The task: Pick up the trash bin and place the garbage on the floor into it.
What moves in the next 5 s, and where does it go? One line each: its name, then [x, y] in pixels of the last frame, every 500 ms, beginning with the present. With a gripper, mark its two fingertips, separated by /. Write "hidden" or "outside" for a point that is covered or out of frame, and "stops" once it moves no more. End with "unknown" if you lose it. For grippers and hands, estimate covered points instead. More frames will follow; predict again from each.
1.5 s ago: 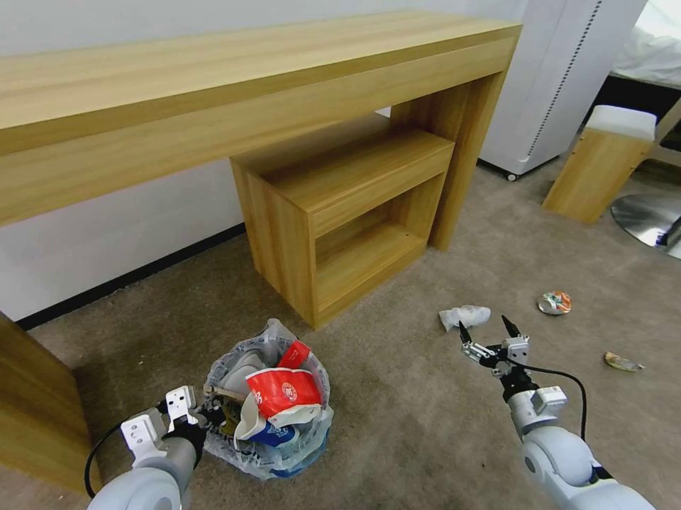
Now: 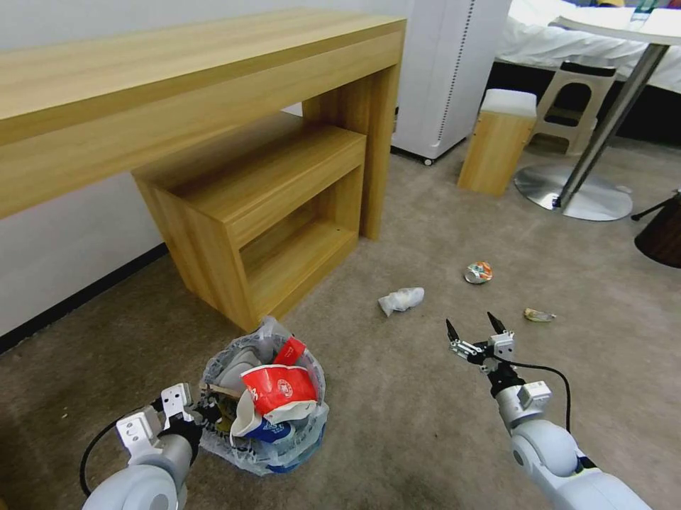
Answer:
lined trash bin: [264, 401] [263, 399] [262, 398] [262, 397] [262, 397] [259, 395] [252, 394] stops
crumpled white plastic bag: [401, 301] [395, 300] [388, 299] [371, 297] [346, 296] [334, 295] [333, 305] [332, 316] [332, 330] [333, 344] [333, 350]
small yellowish wrapper: [538, 316] [530, 312] [522, 308] [502, 301] [474, 290] [460, 285] [460, 293] [463, 304] [468, 317] [472, 326] hidden
robot's left gripper: [218, 393]/[218, 393] [218, 392]/[219, 392] [216, 390]/[217, 390] [216, 391]/[217, 391] [216, 391]/[217, 391] [214, 390]/[214, 390] [204, 390]/[204, 390] stops
robot's right gripper: [488, 314]/[447, 322] [487, 314]/[446, 323] [489, 310]/[448, 318] [490, 307]/[450, 314] [489, 306]/[450, 313] [487, 306]/[445, 315] [482, 305]/[441, 315] [478, 303]/[438, 313] [476, 302]/[438, 312] [474, 303]/[436, 313] [448, 303]/[413, 316]

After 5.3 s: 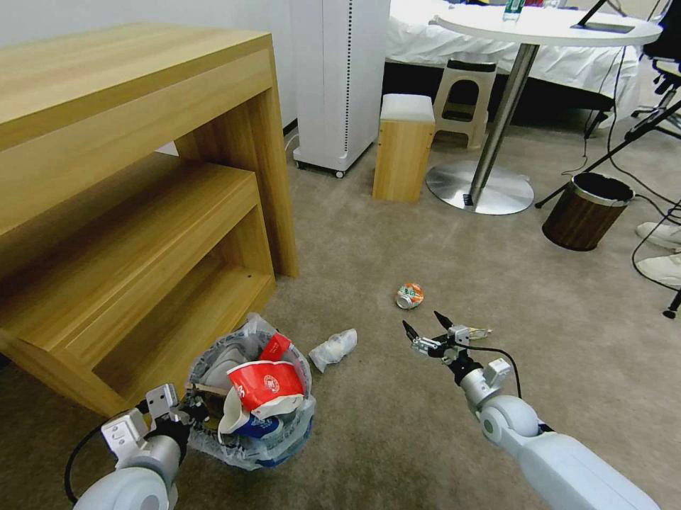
robot's right gripper: [435, 314]/[404, 323] [426, 330]/[398, 331] [375, 323]/[350, 321] [378, 332]/[355, 328] [368, 334]/[347, 330] [372, 337]/[350, 332] [362, 339]/[342, 332] [361, 343]/[341, 334] [351, 346]/[330, 336] [348, 347]/[335, 341] [347, 348]/[346, 348]

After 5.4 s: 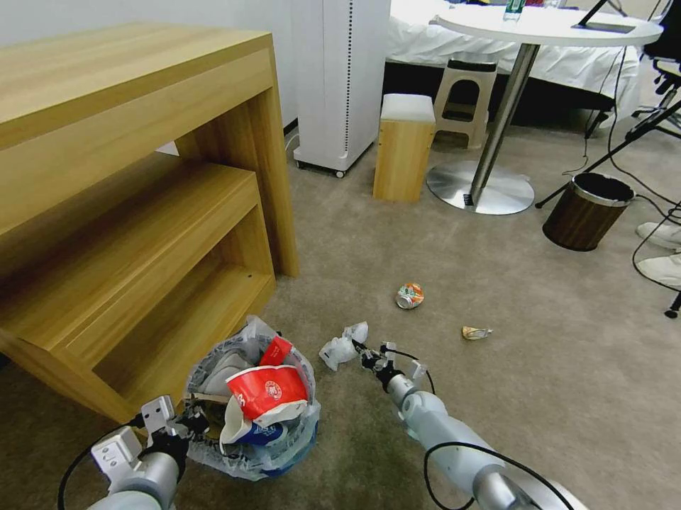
crumpled white plastic bag: [343, 346] [338, 339] [346, 337] [301, 315] [268, 345] [264, 355] [267, 357] [270, 360] [272, 366] stops
robot's right gripper: [355, 341]/[355, 341] [347, 334]/[347, 334] [359, 332]/[359, 332] [311, 303]/[311, 303] [281, 337]/[281, 338] [279, 356]/[279, 356] [282, 353]/[281, 354] [288, 332]/[275, 349] [286, 321]/[264, 352] [316, 276]/[290, 297] [406, 259]/[376, 265]

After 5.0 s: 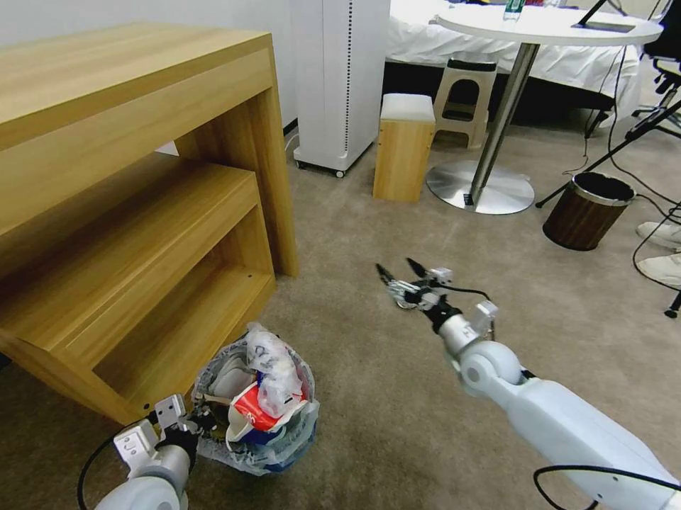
lined trash bin: [255, 403] [258, 402] [257, 402] [255, 401] [253, 401] [254, 400] [253, 399] [251, 397] [247, 395] [242, 398] [237, 401]
crumpled white plastic bag: [275, 369] [278, 368] [277, 368] [276, 369] [275, 369] [274, 368] [273, 366] [272, 365] [267, 363] [263, 363] [260, 364]
small yellowish wrapper: hidden [476, 334] [476, 334] [466, 330] [453, 326] [434, 320] [414, 314] [399, 312] [396, 311] [396, 317] [396, 324]
robot's left gripper: [211, 401]/[211, 401] [214, 397]/[214, 397] [212, 398]/[212, 398] [210, 398]/[211, 398] [208, 398]/[208, 398] [208, 398]/[209, 398] [206, 396]/[207, 396] stops
robot's right gripper: [406, 259]/[376, 265] [466, 283]/[432, 284] [471, 289]/[436, 290] [473, 292]/[437, 293] [471, 293]/[435, 295] [474, 295]/[438, 298] [475, 297]/[438, 301] [474, 299]/[437, 303] [473, 291]/[435, 298] [479, 288]/[440, 296] [475, 286]/[435, 294]

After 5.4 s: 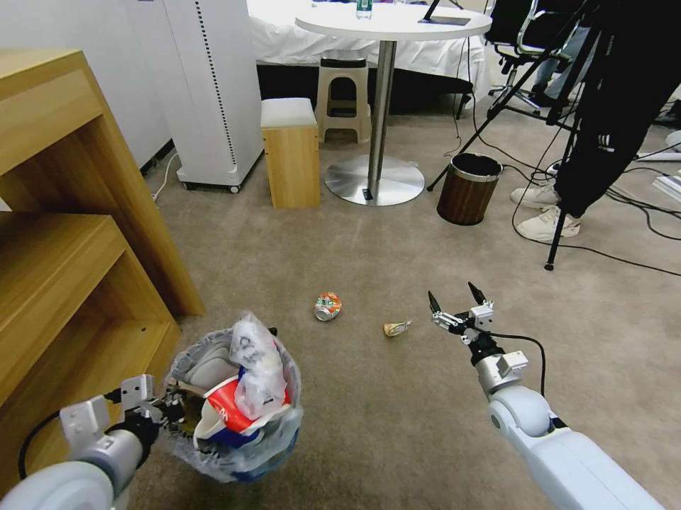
lined trash bin: [233, 404] [224, 418] [220, 417] [221, 416] [221, 414] [221, 412] [227, 410] [232, 415] stops
crumpled white plastic bag: [257, 364] [255, 381] [253, 380] [253, 378] [252, 376] [251, 373] [255, 372] [262, 378] stops
small yellowish wrapper: [396, 329] [400, 339] [402, 353] [406, 370] [408, 379] [410, 388] [411, 394] stops
robot's left gripper: [188, 391]/[188, 391] [179, 398]/[179, 398] [176, 393]/[176, 393] [177, 396]/[177, 396] [174, 393]/[174, 393] [172, 395]/[173, 395] [183, 396]/[183, 396] [188, 398]/[189, 398] [189, 402]/[189, 402] stops
robot's right gripper: [469, 284]/[430, 293] [460, 285]/[422, 295] [460, 285]/[421, 295] [458, 285]/[419, 296] [456, 283]/[417, 294] [454, 280]/[415, 290] [453, 285]/[414, 296] [442, 296]/[407, 311] [449, 354]/[421, 380] [443, 375]/[420, 407] [439, 364]/[419, 397]

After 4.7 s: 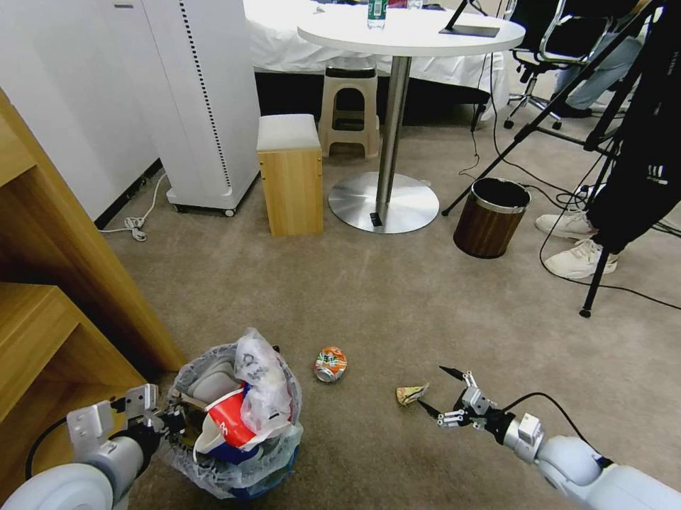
small yellowish wrapper: [411, 394] [411, 394] [411, 394] [411, 394] [411, 394] [410, 392] [409, 389] [398, 384] [353, 365] [313, 341] [265, 333]
robot's right gripper: [441, 369]/[419, 402] [443, 373]/[425, 408] [456, 378]/[440, 412] [445, 370]/[429, 403] [431, 364]/[417, 396] [417, 371]/[405, 396] [413, 382]/[409, 391] [401, 378]/[401, 379] [366, 365]/[366, 365] [324, 335]/[324, 335] [276, 321]/[276, 321]

